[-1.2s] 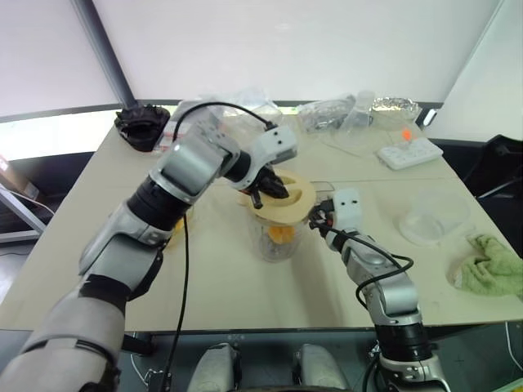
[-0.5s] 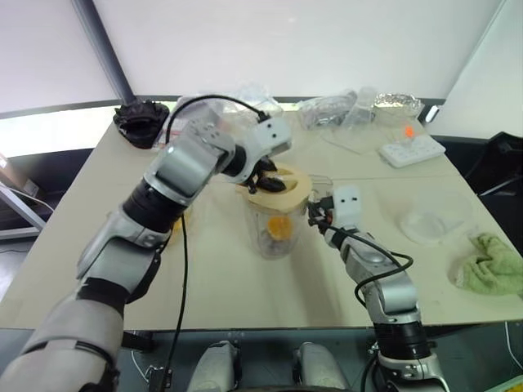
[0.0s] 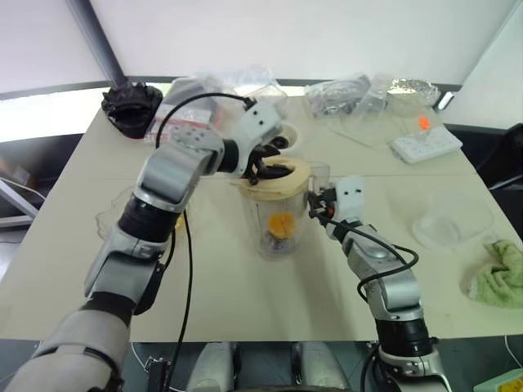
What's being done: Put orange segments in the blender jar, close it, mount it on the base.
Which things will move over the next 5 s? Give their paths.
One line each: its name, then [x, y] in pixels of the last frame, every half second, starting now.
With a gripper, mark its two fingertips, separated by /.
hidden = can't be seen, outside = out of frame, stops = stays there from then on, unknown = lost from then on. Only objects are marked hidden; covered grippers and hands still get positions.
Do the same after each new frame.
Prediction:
clear blender jar: [279, 212] [277, 206] [277, 204] [286, 174] [291, 105] [282, 63] [276, 68] [275, 73] [275, 78] stops
beige blender lid: [274, 177] [272, 172] [272, 172] [290, 136] [296, 54] [283, 4] [274, 12] [274, 19] [273, 26] [273, 27] [274, 31]
peeled orange segments: [281, 225] [279, 219] [279, 218] [280, 189] [290, 123] [285, 84] [279, 90] [279, 96] [279, 101] stops
left gripper: [280, 153]/[293, 170] [283, 131]/[293, 142] [232, 115]/[247, 125] [214, 176]/[227, 187] [217, 193]/[230, 205] [215, 203]/[230, 216] [213, 205]/[229, 217] [213, 203]/[230, 215] stops
right gripper: [310, 193]/[322, 189] [310, 186]/[322, 182] [310, 186]/[322, 181] [323, 163]/[335, 158] [338, 82]/[352, 77] [326, 40]/[340, 36] [314, 50]/[328, 47] [314, 57]/[327, 54] [313, 64]/[327, 60] stops

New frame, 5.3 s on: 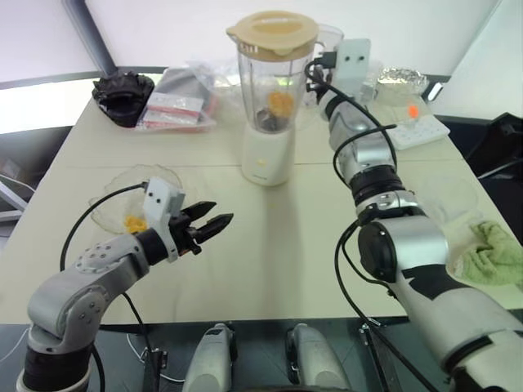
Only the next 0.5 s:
right gripper: [311, 67]/[325, 64] [309, 79]/[329, 75]

